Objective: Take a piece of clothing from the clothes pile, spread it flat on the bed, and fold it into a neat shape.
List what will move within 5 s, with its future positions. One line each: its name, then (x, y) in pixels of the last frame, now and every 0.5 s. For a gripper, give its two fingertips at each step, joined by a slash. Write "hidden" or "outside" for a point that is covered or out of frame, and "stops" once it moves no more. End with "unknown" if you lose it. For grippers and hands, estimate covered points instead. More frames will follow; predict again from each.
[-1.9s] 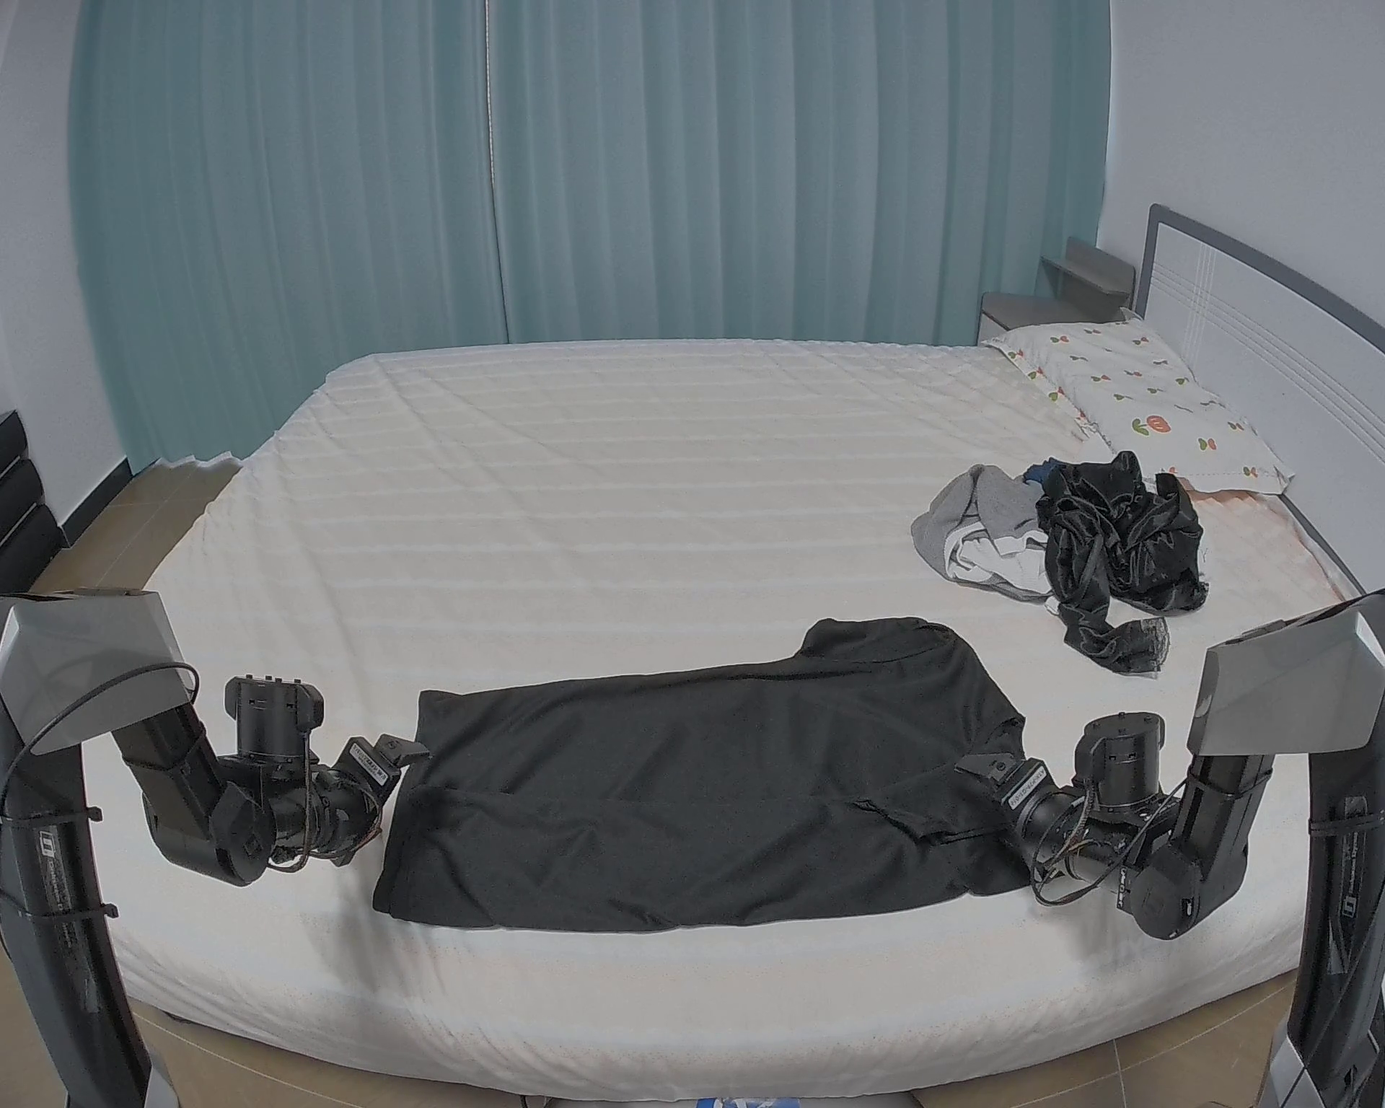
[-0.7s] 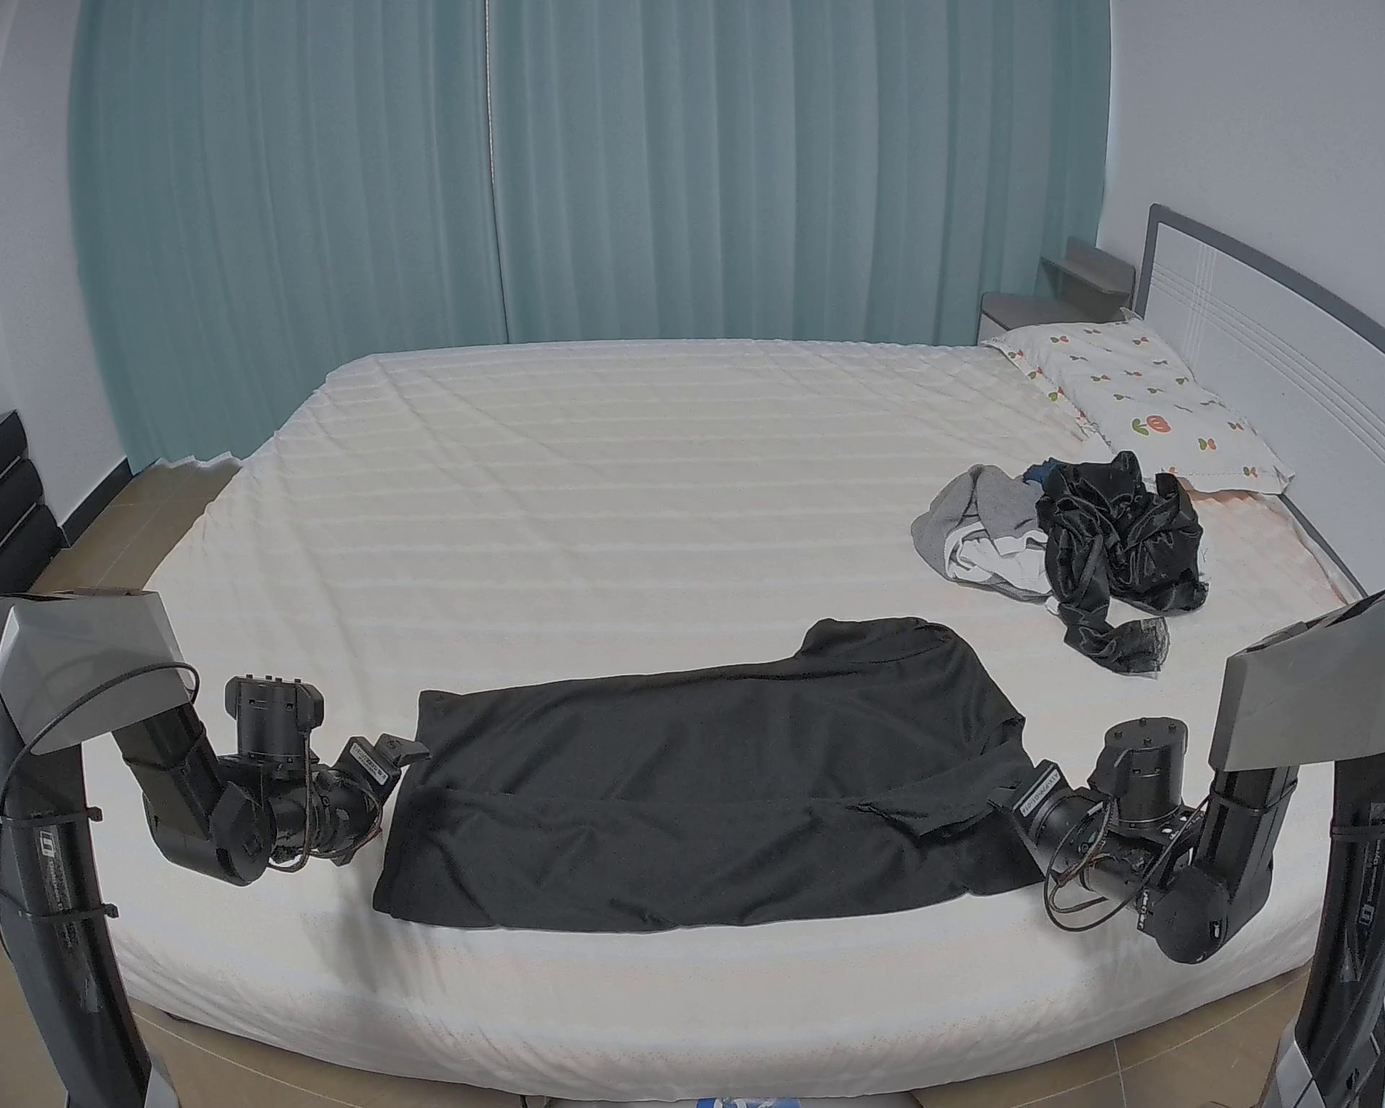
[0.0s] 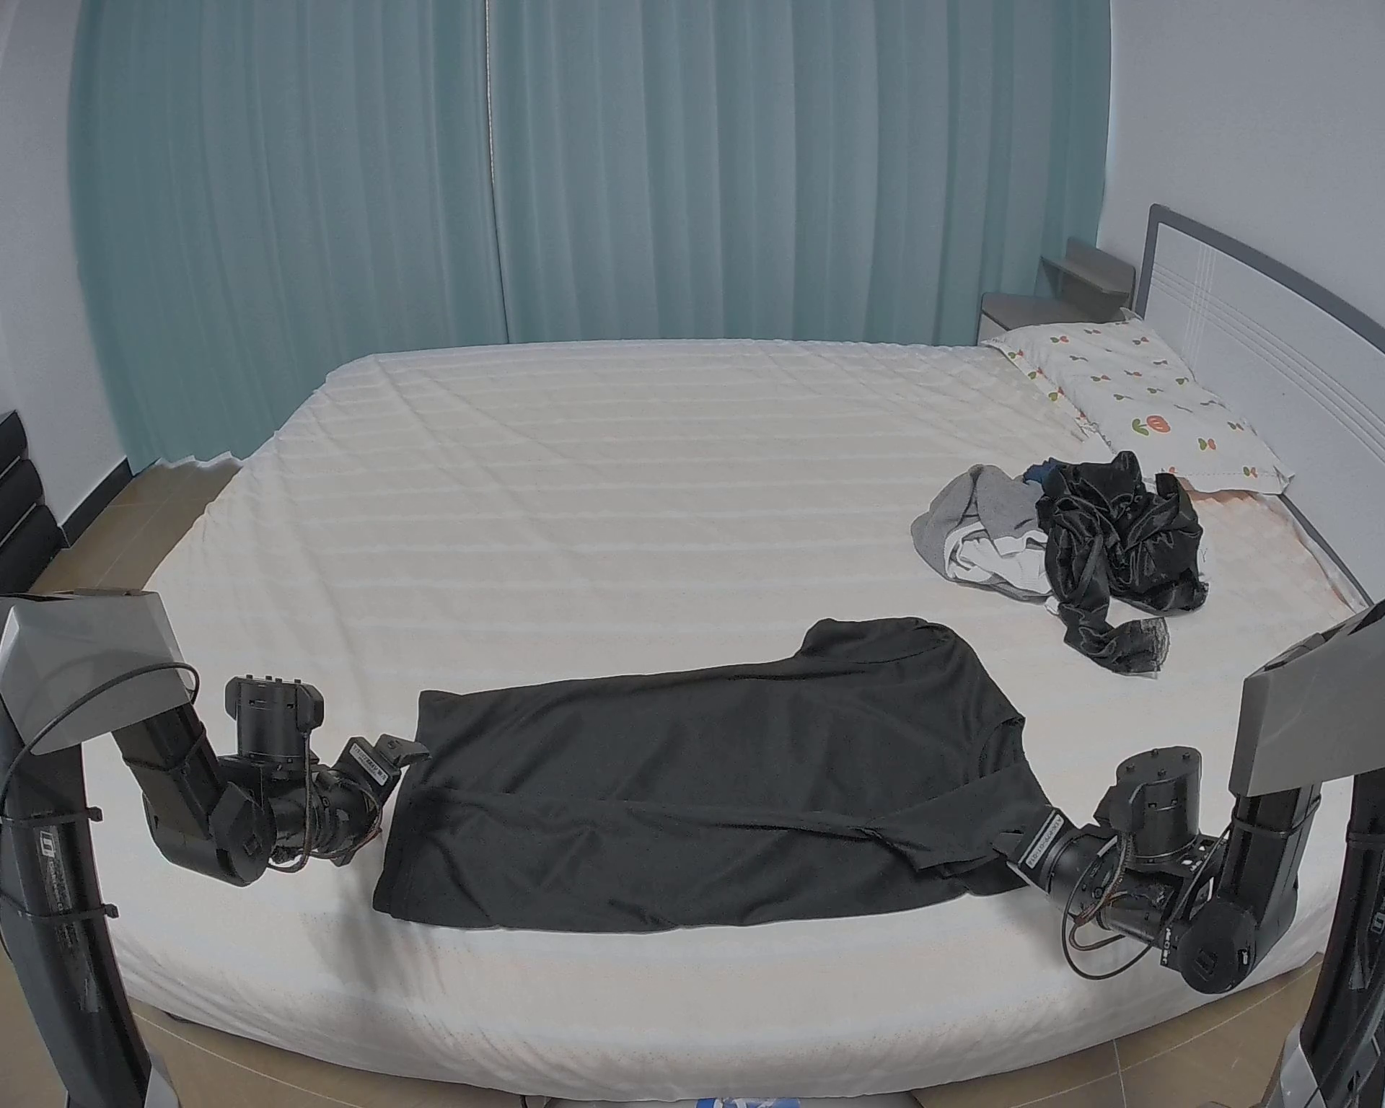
robot's left gripper: (379, 825)/(425, 753) (380, 825)/(425, 753) (379, 825)/(425, 752) (379, 817)/(424, 744) (380, 818)/(425, 745) (380, 818)/(425, 746) (380, 819)/(425, 746) (380, 818)/(425, 746) (382, 805)/(434, 739) (403, 758)/(465, 708) (412, 781)/(480, 745)
robot's right gripper: (1003, 837)/(1006, 840) (974, 845)/(1037, 886) (1013, 768)/(1069, 816) (984, 743)/(1037, 789) (994, 747)/(1045, 793) (1006, 767)/(1022, 780) (1024, 764)/(1026, 767) (1005, 737)/(1044, 775) (1008, 740)/(1055, 787) (1002, 760)/(1050, 805) (1001, 761)/(1049, 806)

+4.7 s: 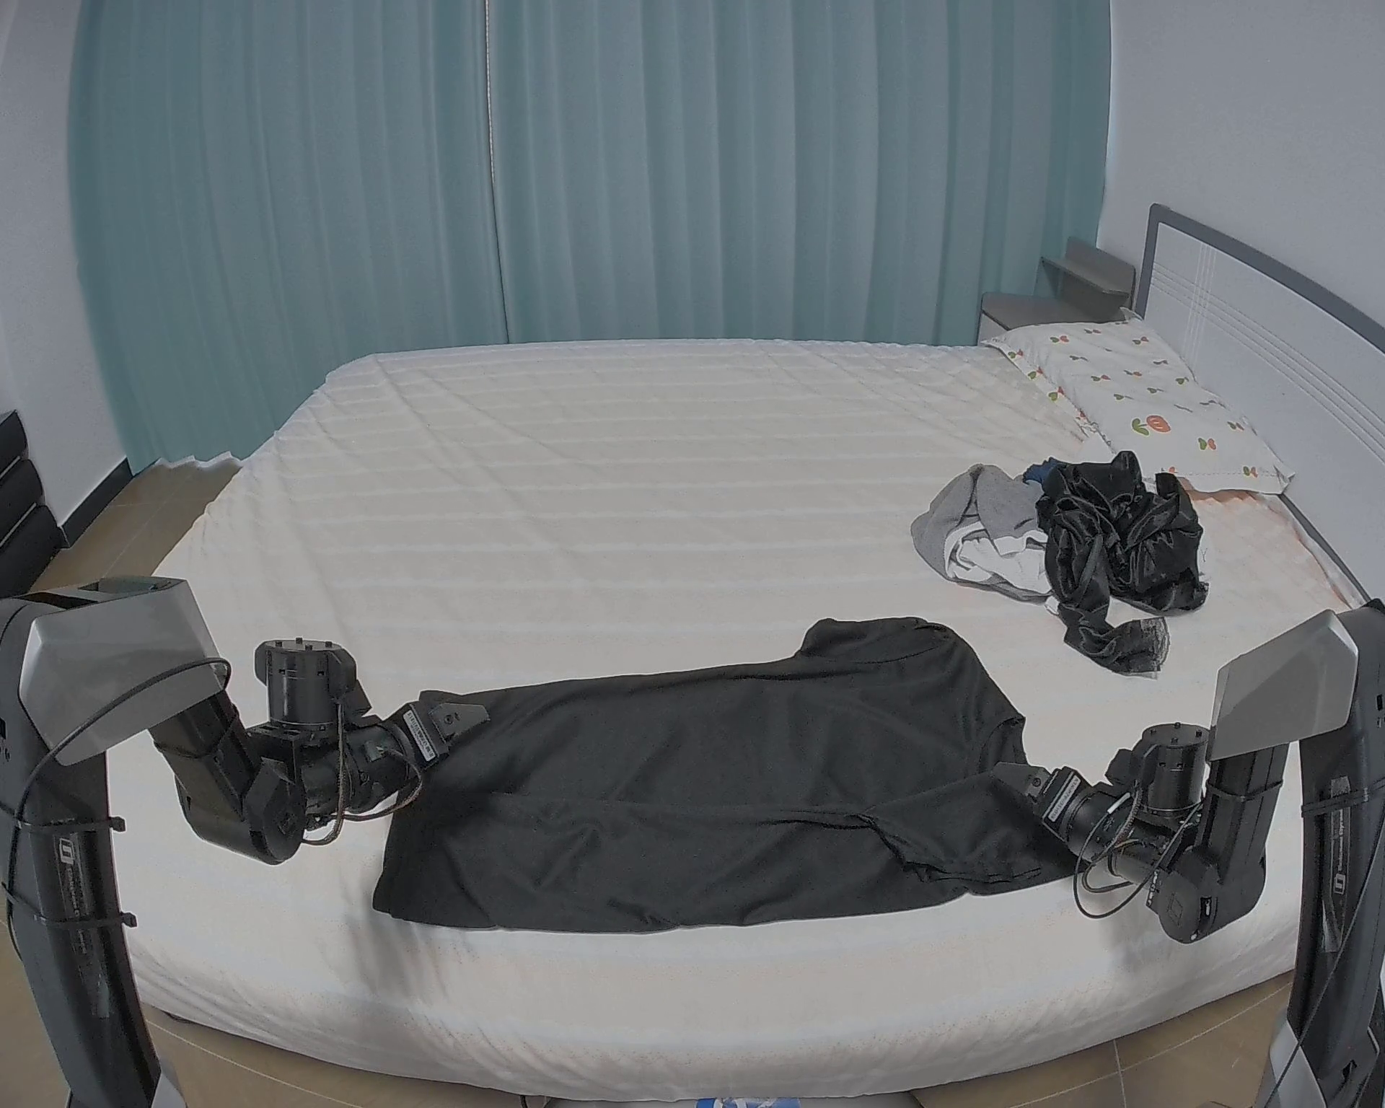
robot's left gripper: (416, 759)/(481, 716) (410, 788)/(479, 754) (417, 795)/(468, 770) (428, 789)/(431, 787) (422, 785)/(426, 783) stops
robot's right gripper: (1000, 762)/(1048, 807) (1001, 762)/(1049, 806) (1001, 762)/(1049, 806) (1004, 760)/(1052, 804) (1014, 749)/(1066, 791) (1002, 744)/(1055, 770) (986, 742)/(1040, 756) (1017, 761)/(1020, 761) (1023, 766)/(1027, 767) (996, 750)/(1049, 763) (986, 733)/(1038, 743)

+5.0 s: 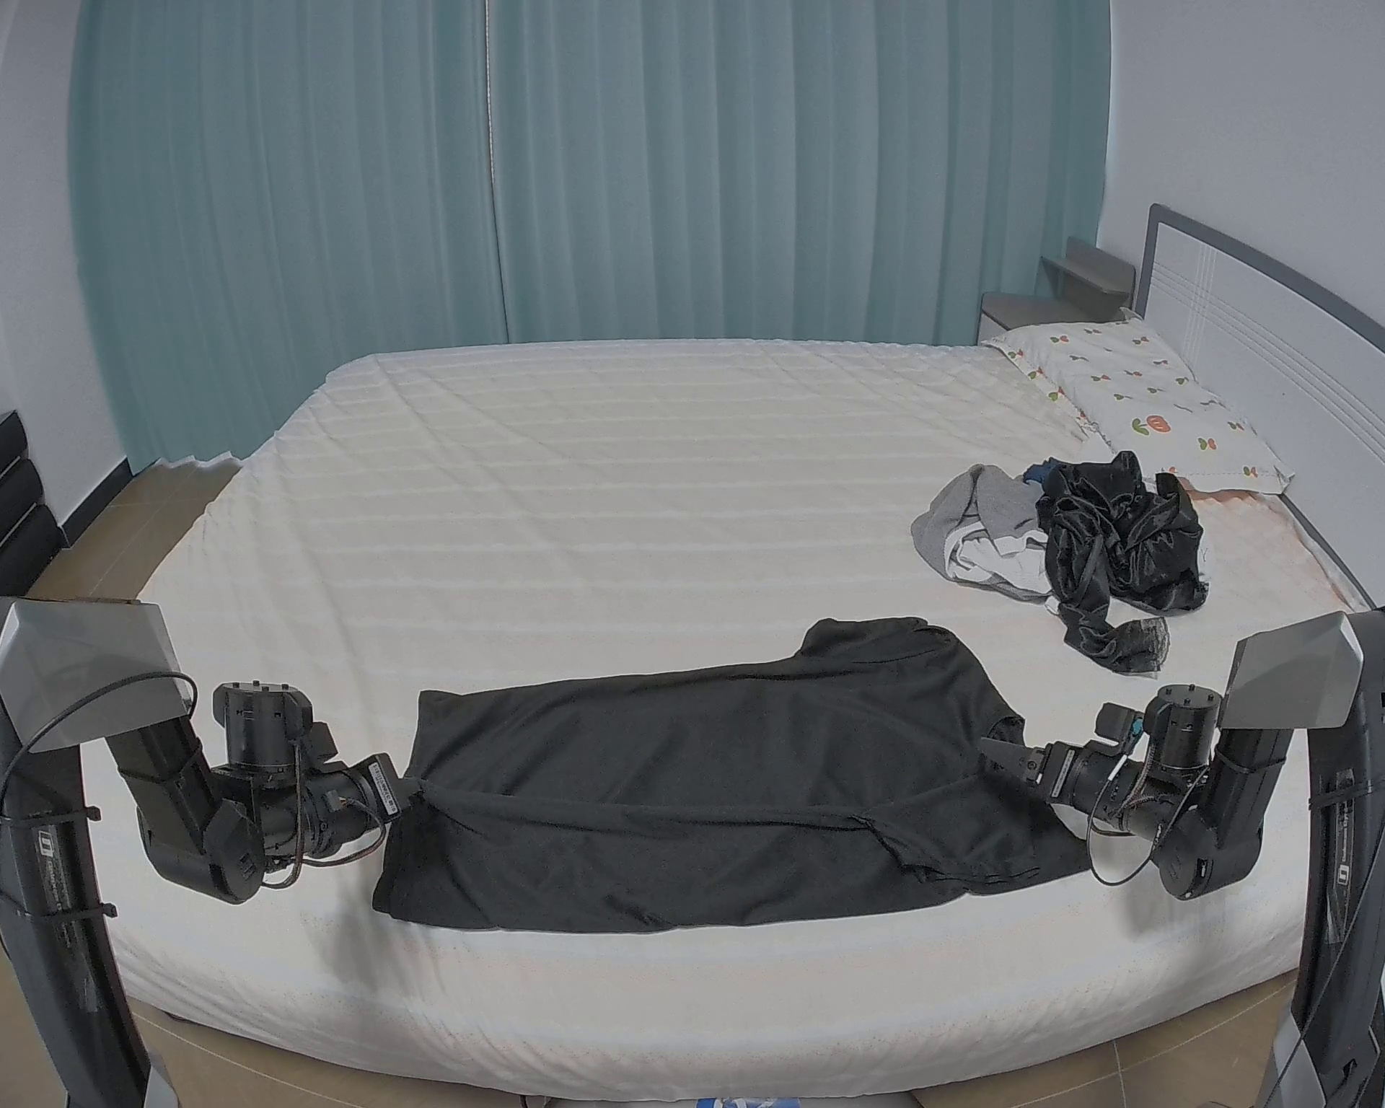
robot's left gripper: (412, 785)/(416, 784) (410, 786)/(414, 784) (410, 785)/(413, 784) (410, 785)/(413, 784) (409, 787)/(413, 785) (393, 776)/(397, 774) (376, 801)/(380, 799) (362, 812)/(366, 810) (361, 839)/(365, 837) (353, 845)/(357, 843) (358, 812)/(362, 809)
robot's right gripper: (986, 733)/(1038, 743) (987, 720)/(1036, 729) (972, 743)/(1020, 751) (984, 762)/(1032, 770) (1015, 775)/(1018, 775) (1039, 755)/(1042, 755) (1050, 747)/(1053, 748) (1043, 753)/(1046, 754) stops

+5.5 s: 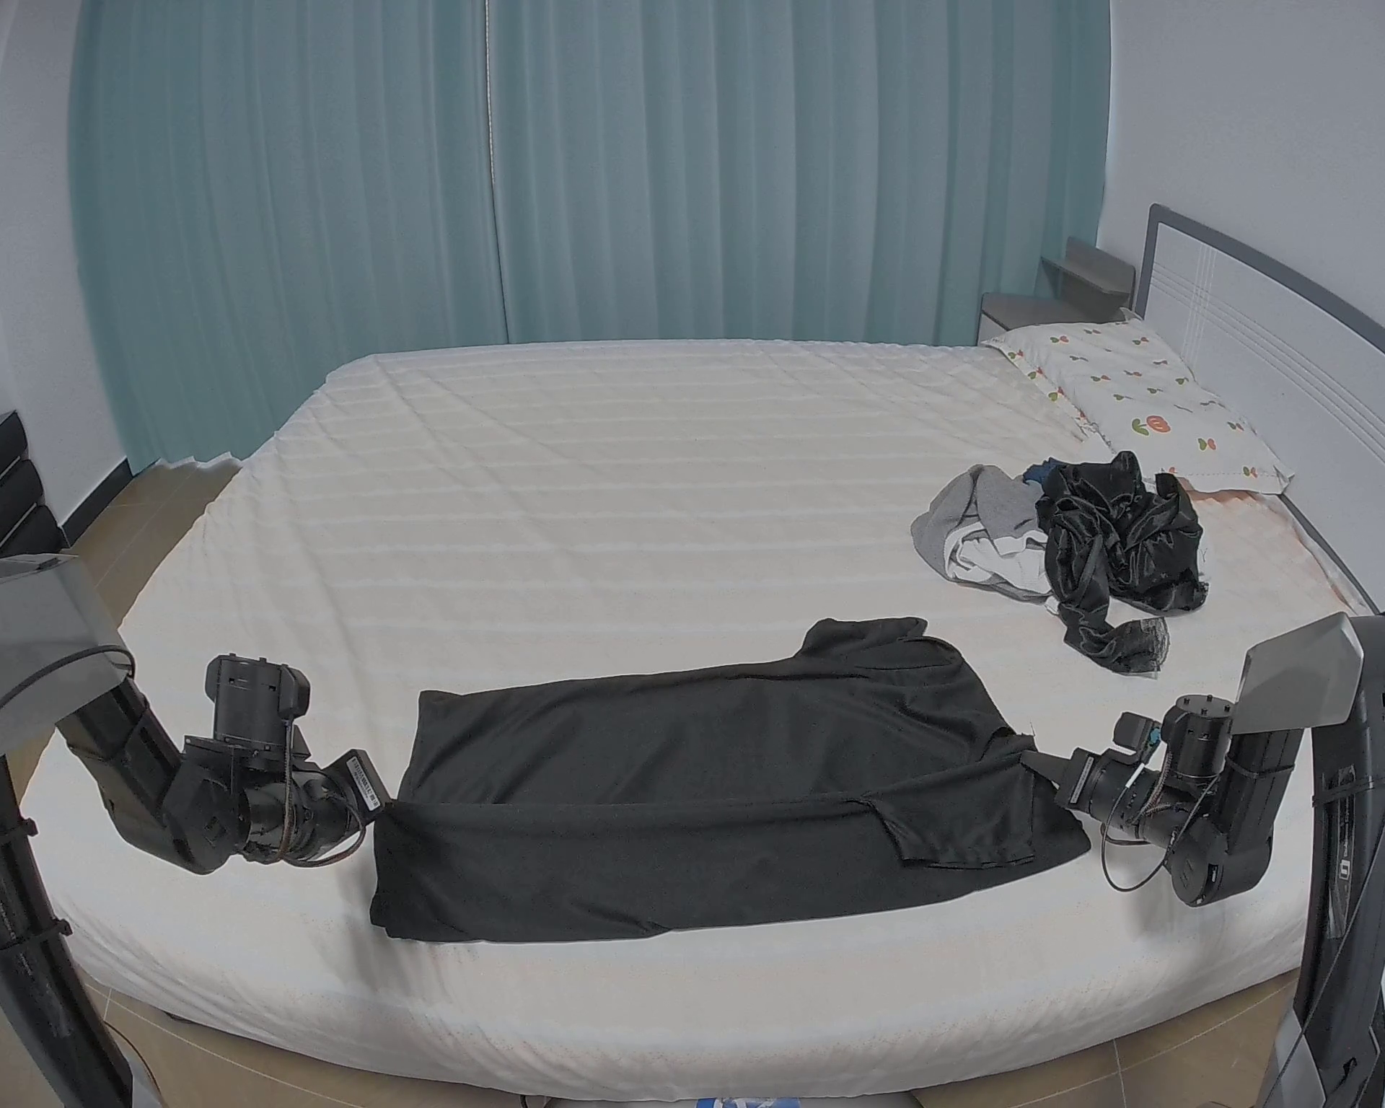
robot's left gripper: (379, 807)/(383, 804) (389, 821)/(395, 817) (357, 832)/(424, 779) (347, 830)/(405, 767) (347, 792)/(404, 727) (390, 718)/(446, 664) (410, 712)/(467, 670) (425, 693)/(434, 687) (416, 690)/(419, 688) (417, 696)/(420, 693) (418, 703)/(421, 699)
robot's right gripper: (1031, 747)/(1033, 748) (1025, 752)/(1028, 753) (1014, 731)/(1053, 760) (1040, 701)/(1065, 753) (1033, 710)/(1060, 762) (1024, 719)/(1053, 770) (1016, 732)/(1049, 779) (1017, 723)/(1051, 769) (986, 666)/(1033, 702) (929, 636)/(990, 653) (910, 634)/(972, 649)

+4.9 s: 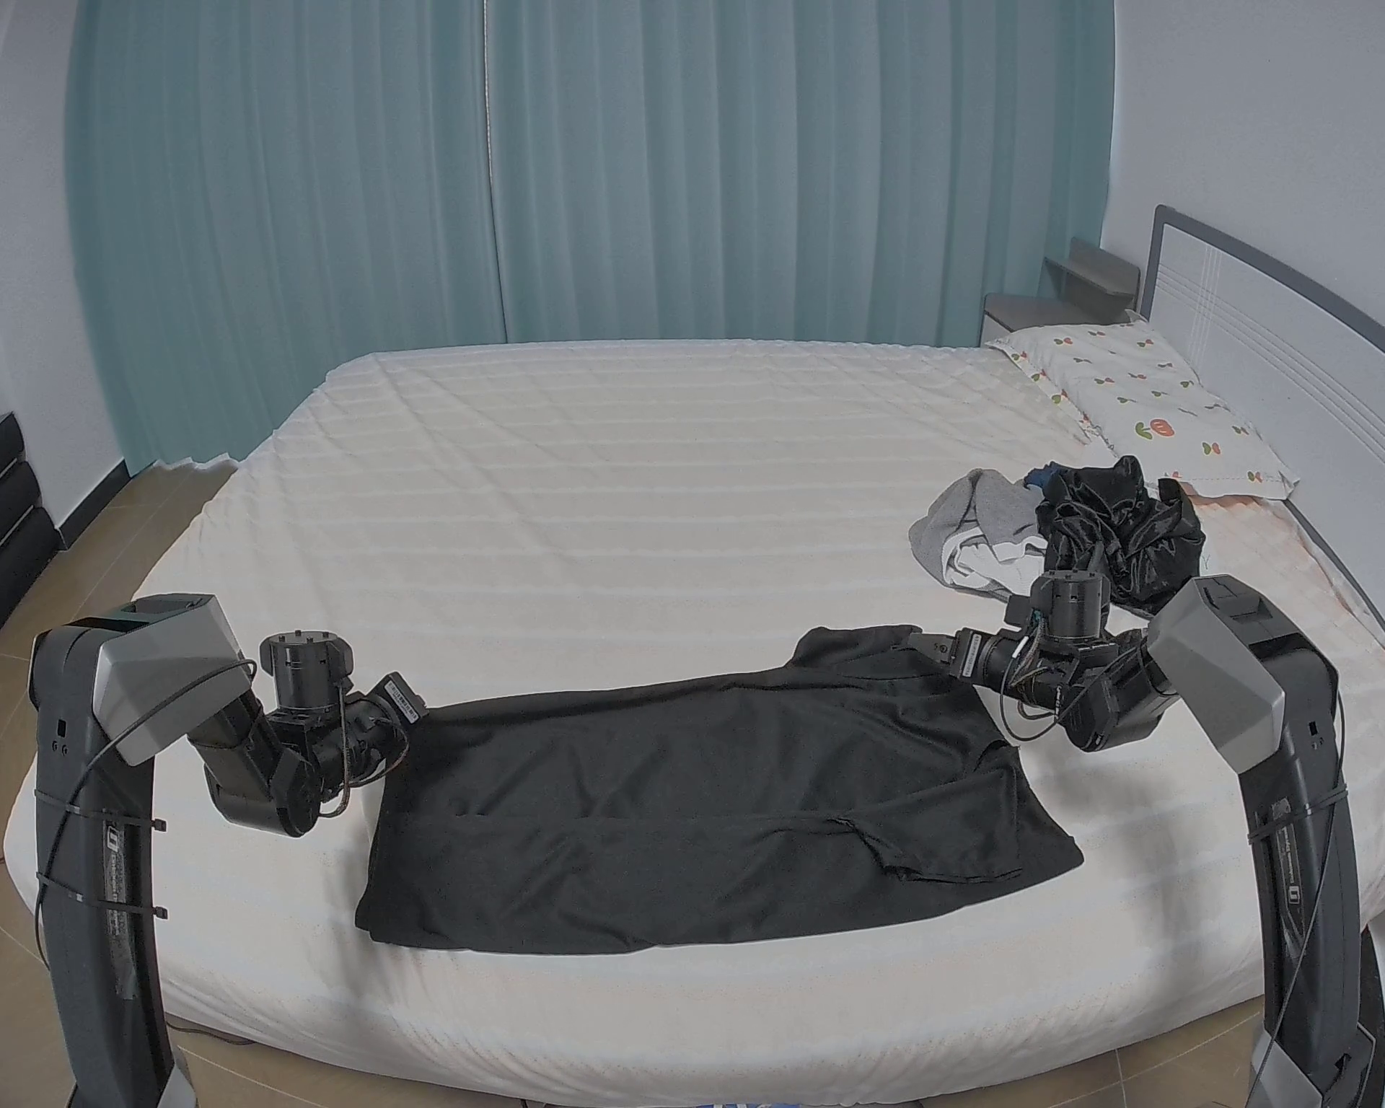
black T-shirt: (712, 805) (712, 805) (712, 803) (711, 791) (710, 779) (707, 772) (706, 781) (707, 802) (712, 819) stops
robot's left gripper: (418, 704)/(421, 701) (415, 700)/(418, 697) (414, 698)/(417, 695) (411, 691)/(414, 688) (384, 665)/(387, 662) (371, 651)/(375, 648) (372, 655)/(375, 652) (375, 685)/(379, 684) (383, 745)/(388, 745) stops
robot's right gripper: (915, 631)/(976, 646) (923, 644)/(952, 653) (946, 644)/(949, 645) (960, 625)/(963, 627) (985, 597)/(988, 599) (990, 579)/(993, 581) (996, 618)/(998, 619) (1002, 666)/(1006, 667) (1000, 734)/(1003, 735) (1009, 728)/(1012, 729) (1017, 729)/(1020, 730)

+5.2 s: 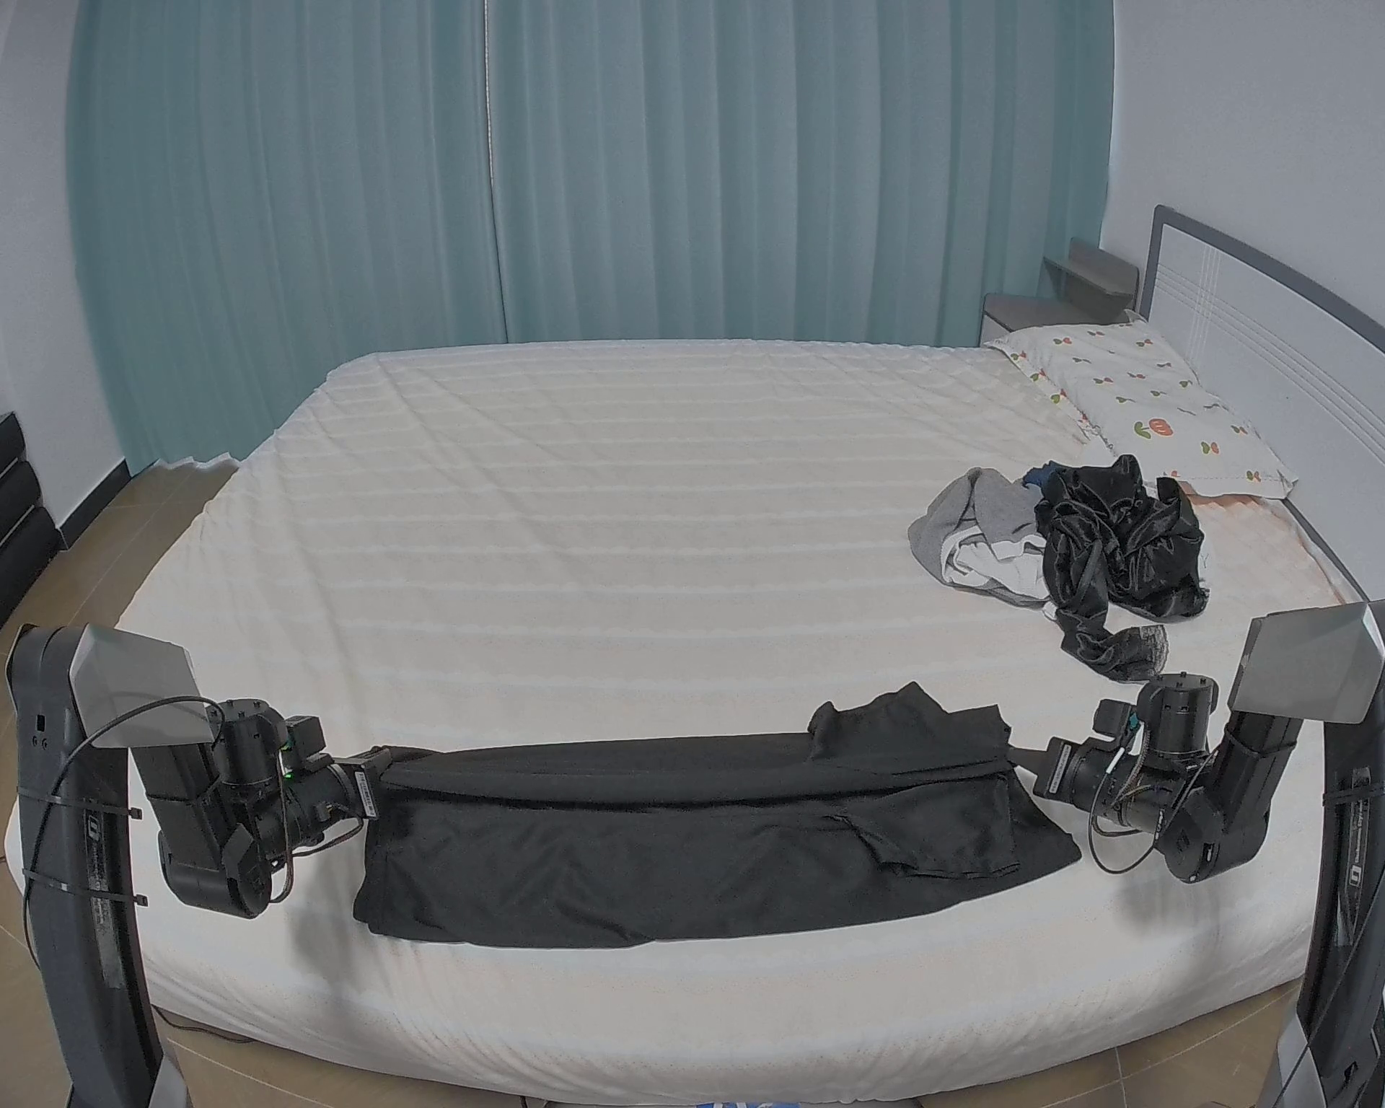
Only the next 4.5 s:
robot's left gripper: (382, 754)/(386, 755) (381, 775)/(387, 776) (348, 772)/(421, 781) (339, 753)/(404, 738) (376, 729)/(431, 684) (387, 743)/(443, 701) (406, 745)/(415, 739) (393, 731)/(395, 728) stops
robot's right gripper: (1016, 749)/(1019, 750) (1012, 771)/(1015, 772) (984, 761)/(1036, 772) (1001, 713)/(1048, 743) (991, 697)/(1029, 741) (988, 699)/(1024, 744) (994, 697)/(1031, 743) (992, 700)/(1029, 747) (980, 676)/(1020, 725) (986, 706)/(989, 710)

